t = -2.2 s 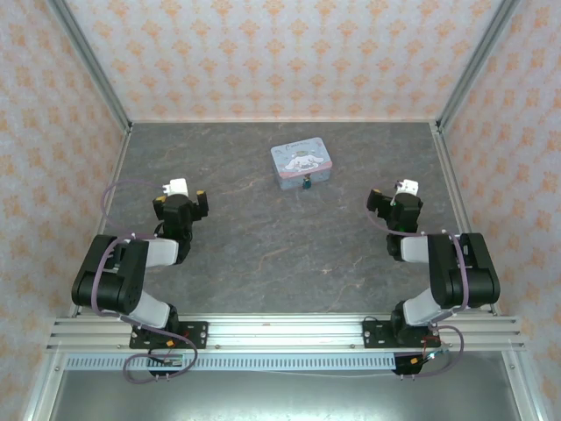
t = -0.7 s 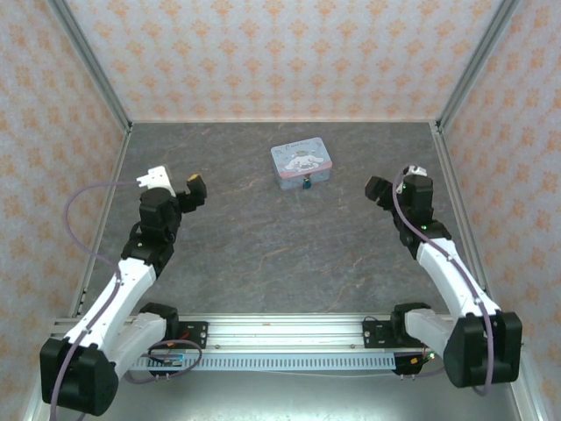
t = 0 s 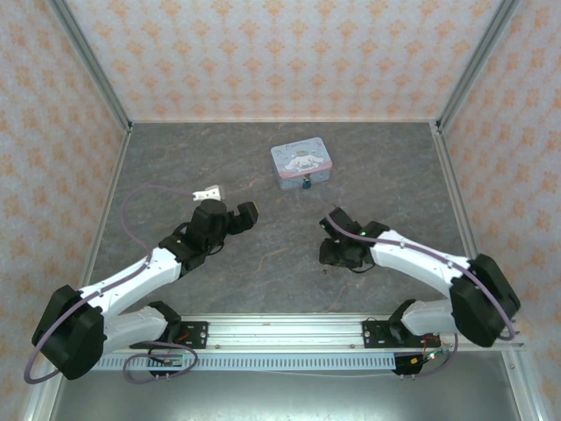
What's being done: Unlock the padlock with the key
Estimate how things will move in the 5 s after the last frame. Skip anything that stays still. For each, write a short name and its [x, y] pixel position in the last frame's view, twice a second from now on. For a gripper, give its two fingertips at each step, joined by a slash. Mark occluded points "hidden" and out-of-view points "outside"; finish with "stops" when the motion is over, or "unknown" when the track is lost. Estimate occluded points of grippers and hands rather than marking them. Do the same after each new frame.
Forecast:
small silver key: [325, 271] [325, 271] hidden hidden hidden hidden hidden [289, 208] [288, 223] [287, 248] [287, 244]
robot's left gripper: [224, 214]/[251, 206] [223, 210]/[250, 202] [221, 211]/[249, 203] [221, 211]/[249, 203] [219, 210]/[247, 201] [228, 201]/[254, 194] [263, 181]/[276, 182] [285, 190]/[292, 193] [289, 189]/[293, 192] [291, 191]/[291, 191] [267, 185]/[268, 185]
robot's right gripper: [326, 256]/[340, 258] [323, 265]/[334, 265] [321, 270]/[332, 270] [323, 273]/[327, 273] [330, 270]/[330, 270] [320, 251]/[320, 251] [300, 223]/[300, 223] [294, 208]/[294, 208] [292, 204]/[292, 204] [292, 203]/[292, 203] [298, 208]/[302, 207]

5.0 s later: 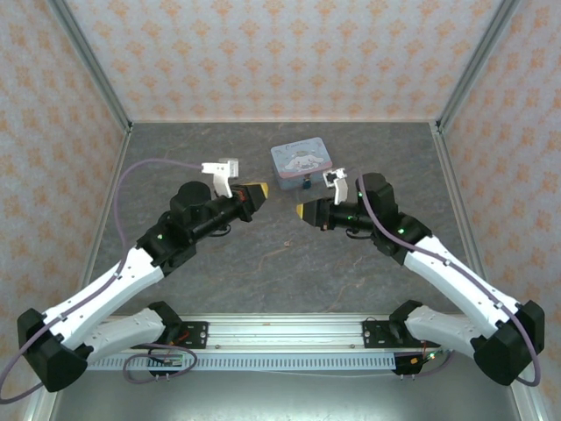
small silver key: [287, 244] [287, 244] hidden hidden hidden [295, 199] [290, 200] [288, 199] [290, 198] [282, 193] [275, 189]
robot's left gripper: [266, 185]/[267, 185] [221, 201]/[234, 198] [215, 203]/[228, 199] [214, 203]/[228, 199] [220, 206]/[235, 201] [262, 193]/[273, 183] [289, 191]/[293, 175] [292, 187]/[293, 178] [292, 184]/[293, 182] [291, 183]/[291, 182] [277, 166]/[277, 166]
robot's right gripper: [298, 208]/[302, 207] [290, 240]/[298, 239] [287, 244]/[294, 242] [289, 243]/[289, 243] [297, 223]/[297, 223] [302, 204]/[302, 204] [291, 202]/[291, 201] [290, 200]/[290, 200] [293, 199]/[293, 199] [292, 203]/[299, 197] [301, 200]/[316, 187]

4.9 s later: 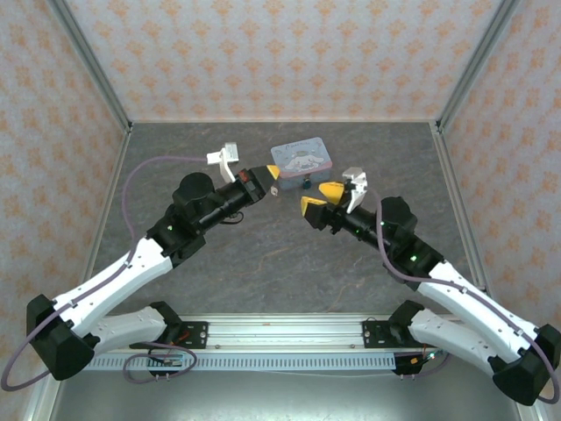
light blue cartoon tin box: [302, 163] [302, 163] [302, 163] [302, 163] [302, 163] [302, 163] [302, 163] [302, 163] [302, 163] [300, 164] [289, 179]
small teal padlock: [307, 183] [307, 183] [307, 183] [307, 183] [307, 183] [307, 183] [307, 183] [307, 183] [307, 183] [306, 184] [296, 200]
small silver key: [274, 189] [278, 188] [280, 188] [280, 187] [284, 189] [303, 198] [319, 204] [319, 205] stops
robot's left gripper: [277, 169]/[277, 168] [283, 166]/[283, 166] [286, 168]/[286, 168] [286, 168]/[286, 168] [285, 168]/[286, 168] [250, 170]/[272, 164] [253, 181]/[280, 170] [269, 185]/[292, 173] [268, 182]/[291, 169] [268, 182]/[289, 170] [259, 195]/[276, 186]
robot's right gripper: [303, 199]/[320, 187] [287, 199]/[295, 189] [282, 194]/[287, 188] [281, 191]/[283, 189] [282, 191]/[282, 191] [307, 202]/[307, 202] [324, 210]/[324, 210] stops

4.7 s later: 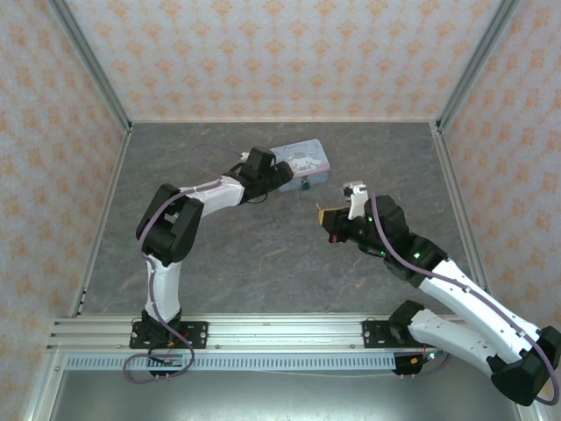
light blue cartoon tin box: [300, 165] [282, 189] [268, 200] [264, 192] [264, 192] [264, 193] [271, 200] [277, 206] stops
small teal padlock: [305, 185] [290, 210] [273, 224] [263, 215] [263, 215] [263, 215] [267, 222] [269, 227] [268, 227] [268, 227] hidden
small silver key: [317, 207] [314, 208] [303, 210] [293, 210] [272, 193] [263, 189] [268, 201] [271, 210] stops
robot's left gripper: [267, 184]/[286, 173] [252, 208]/[269, 199] [233, 222]/[251, 211] [219, 210]/[243, 199] [214, 227]/[238, 219] [210, 235]/[234, 227] [223, 235]/[247, 234] [239, 243]/[261, 248] [258, 227]/[273, 233] [262, 228]/[275, 234] [266, 227]/[276, 232]
robot's right gripper: [322, 212]/[322, 212] [320, 213]/[320, 213] [308, 216]/[308, 216] [297, 215]/[297, 215] [275, 195]/[275, 195] [267, 194]/[267, 194] [274, 206]/[274, 206] [275, 216]/[275, 216] stops

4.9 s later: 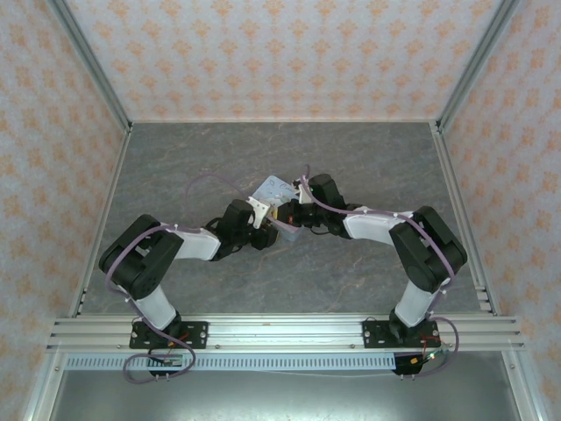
small silver key: [270, 211] [271, 211] [278, 205] [294, 217] [296, 232] [288, 239] [284, 234] [283, 229] stops
robot's left gripper: [265, 226]/[276, 232] [268, 227]/[277, 232] [271, 228]/[276, 230] [269, 228]/[274, 229] [272, 223]/[277, 222] [273, 225]/[278, 223] [275, 226]/[280, 224] stops
robot's right gripper: [275, 216]/[275, 216] [275, 215]/[275, 215] [279, 213]/[279, 213] [301, 214]/[301, 214] [298, 242]/[298, 242] [293, 242]/[293, 242] [288, 237]/[288, 237] [287, 233]/[287, 233] [288, 230]/[288, 230] stops

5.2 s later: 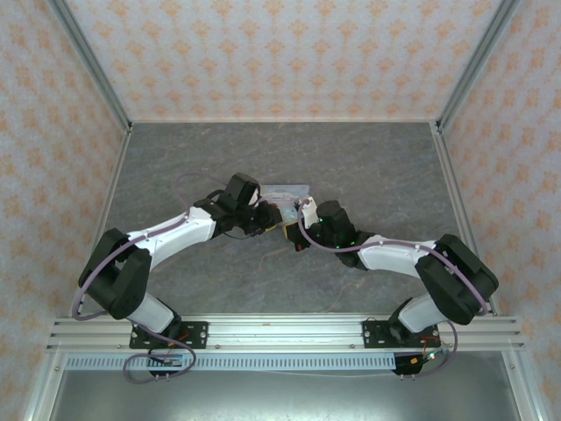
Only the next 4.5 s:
robot's left gripper: [277, 224]/[282, 221] [279, 220]/[284, 217] [280, 214]/[285, 211] [282, 229]/[287, 225] [271, 235]/[285, 225] [259, 240]/[269, 227] [269, 236]/[275, 225] [271, 232]/[275, 225] [272, 228]/[274, 224] [272, 227]/[273, 225]
robot's right gripper: [285, 226]/[285, 226] [286, 220]/[286, 220] [286, 215]/[286, 215] [289, 229]/[289, 229] [288, 229]/[288, 229] [285, 231]/[285, 231] [283, 230]/[283, 230] [282, 230]/[282, 230] [280, 230]/[280, 230] [283, 227]/[289, 228]

